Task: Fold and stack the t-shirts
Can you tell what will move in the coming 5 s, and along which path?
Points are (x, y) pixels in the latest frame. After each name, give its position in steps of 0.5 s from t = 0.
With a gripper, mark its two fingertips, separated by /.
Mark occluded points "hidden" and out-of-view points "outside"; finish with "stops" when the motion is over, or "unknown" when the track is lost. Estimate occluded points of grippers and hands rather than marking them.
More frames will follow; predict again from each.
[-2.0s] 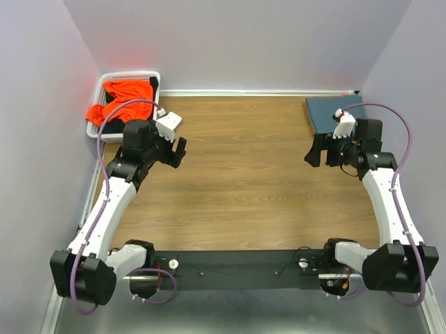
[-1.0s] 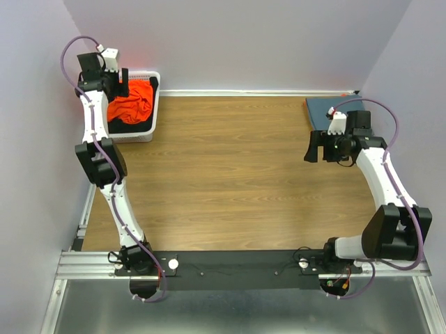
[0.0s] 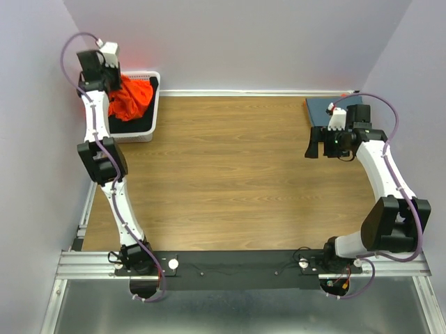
orange t-shirt: (128, 97) (113, 59) (192, 92) (214, 125) (223, 157) (222, 157) (233, 136) (243, 106) (245, 106) (237, 71) (236, 124)
robot's left gripper: (119, 81)/(119, 81) (102, 1)/(102, 1) (169, 15)/(169, 15) (160, 118)/(175, 129) (171, 156)/(183, 167) (165, 158)/(175, 165) (166, 115)/(166, 115) (161, 84)/(161, 84) (162, 75)/(162, 75) (162, 51)/(162, 51) (172, 143)/(172, 143)
robot's right gripper: (307, 155)/(326, 154) (306, 154)/(326, 153) (306, 154)/(325, 153) (301, 157)/(319, 156) (271, 177)/(285, 174) (265, 176)/(267, 175) (295, 135)/(295, 135) (328, 88)/(328, 88) (330, 77)/(330, 77) (337, 44)/(337, 44) (317, 116)/(317, 116)

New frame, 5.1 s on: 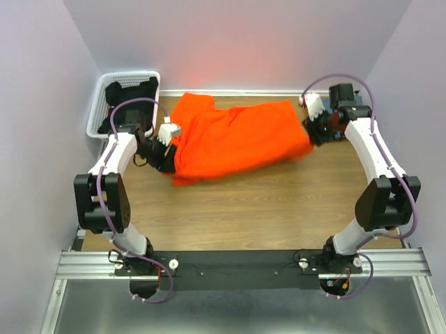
orange t-shirt: (236, 139) (232, 156) (230, 161) (229, 159) (229, 157) (229, 156) (233, 152) (235, 148) (235, 148) (234, 149) (228, 156)
robot's left gripper: (168, 163)/(175, 170) (164, 167)/(173, 180) (172, 177)/(175, 181) (180, 143)/(181, 144) (164, 191)/(168, 199) (166, 201)/(168, 204) (176, 155)/(176, 155) (173, 155)/(177, 160) (192, 171)/(195, 180) (193, 177)/(193, 177) (191, 193)/(191, 193)
robot's right gripper: (311, 143)/(319, 137) (307, 165)/(316, 157) (290, 175)/(297, 171) (292, 157)/(299, 153) (295, 173)/(302, 168) (297, 191)/(304, 186) (300, 190)/(304, 186) (299, 187)/(304, 184) (298, 184)/(303, 181) (298, 184)/(303, 181) (304, 190)/(307, 188)

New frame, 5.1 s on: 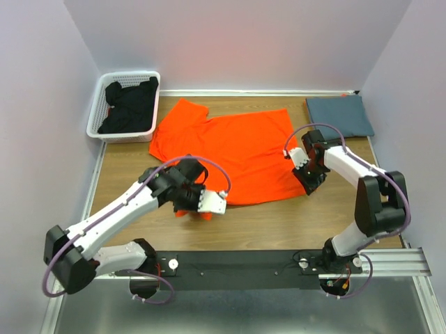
orange t-shirt: (227, 157) (227, 164) (228, 166) (230, 167) (231, 170) (233, 173) (234, 174) (237, 173) (242, 172) stops
robot's left gripper: (191, 205)/(191, 205) (186, 211)/(184, 217) (175, 162)/(177, 167) (183, 157)/(186, 162) (176, 177)/(178, 181) (158, 180)/(162, 186) (171, 163)/(176, 168) (170, 164)/(176, 170) (165, 163)/(171, 170) (167, 179)/(172, 187) (161, 200)/(165, 206)
robot's right gripper: (307, 193)/(310, 191) (310, 183)/(313, 180) (294, 164)/(296, 163) (294, 165)/(295, 164) (297, 167)/(298, 166) (305, 179)/(307, 178) (298, 165)/(299, 165) (307, 161)/(309, 161) (307, 162)/(314, 159) (313, 182)/(319, 179) (316, 204)/(321, 200)

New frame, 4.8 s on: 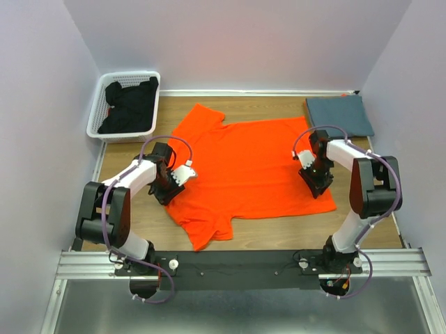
robot's left gripper: (163, 198)/(167, 204) (164, 174)/(168, 182) (186, 103)/(194, 111) (190, 106)/(198, 112) (190, 109)/(199, 115) (184, 111)/(193, 115) (186, 118)/(194, 120) (192, 117)/(192, 117) (188, 104)/(188, 104) (185, 112)/(185, 112) (181, 125)/(181, 125)
robot's right gripper: (315, 197)/(319, 194) (309, 182)/(317, 177) (300, 120)/(307, 118) (299, 125)/(306, 123) (300, 123)/(306, 122) (302, 123)/(302, 123) (301, 123)/(301, 123) (301, 123)/(301, 123) (304, 123)/(304, 123) (307, 116)/(307, 116) (308, 126)/(308, 126)

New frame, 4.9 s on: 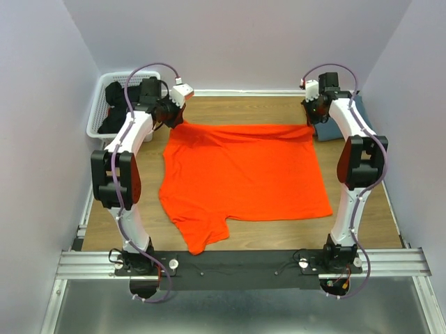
orange t-shirt: (238, 177) (238, 185) stops
robot's left gripper: (182, 121)/(182, 121) (179, 147)/(179, 147) (184, 171)/(184, 171) (181, 148)/(186, 153) (180, 159)/(185, 164) (176, 157)/(183, 162) (175, 158)/(181, 163) (177, 162)/(178, 162) (183, 162)/(183, 162) (189, 197)/(189, 203) (198, 168)/(201, 175)
robot's right gripper: (308, 124)/(308, 124) (311, 136)/(311, 136) (310, 145)/(310, 145) (309, 150)/(313, 148) (309, 150)/(314, 148) (309, 148)/(313, 146) (308, 154)/(311, 152) (309, 157)/(311, 156) (309, 157)/(311, 156) stops

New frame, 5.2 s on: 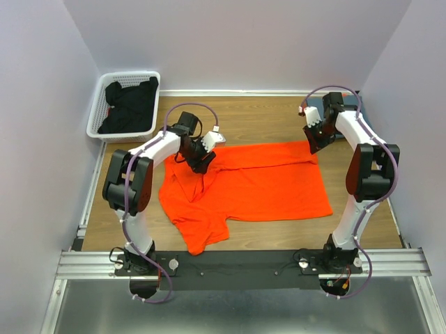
orange t-shirt: (238, 187) (238, 187) (238, 187) (238, 187) (237, 186) (237, 180) (238, 177) (237, 173) (236, 168) stops
robot's left gripper: (202, 164)/(206, 172) (219, 186)/(220, 192) (179, 135)/(185, 143) (169, 139)/(176, 146) (167, 148)/(167, 148) (165, 135)/(169, 138) (169, 134)/(173, 137) (171, 156)/(175, 159) (170, 142)/(178, 148) (168, 172)/(175, 182) (169, 180)/(174, 190)
robot's right gripper: (312, 153)/(314, 152) (310, 151)/(313, 150) (306, 139)/(308, 138) (299, 145)/(300, 144) (300, 146)/(301, 146) (297, 136)/(302, 134) (299, 132)/(304, 130) (299, 151)/(303, 149) (293, 145)/(303, 141) (310, 169)/(315, 164) (318, 200)/(321, 195)

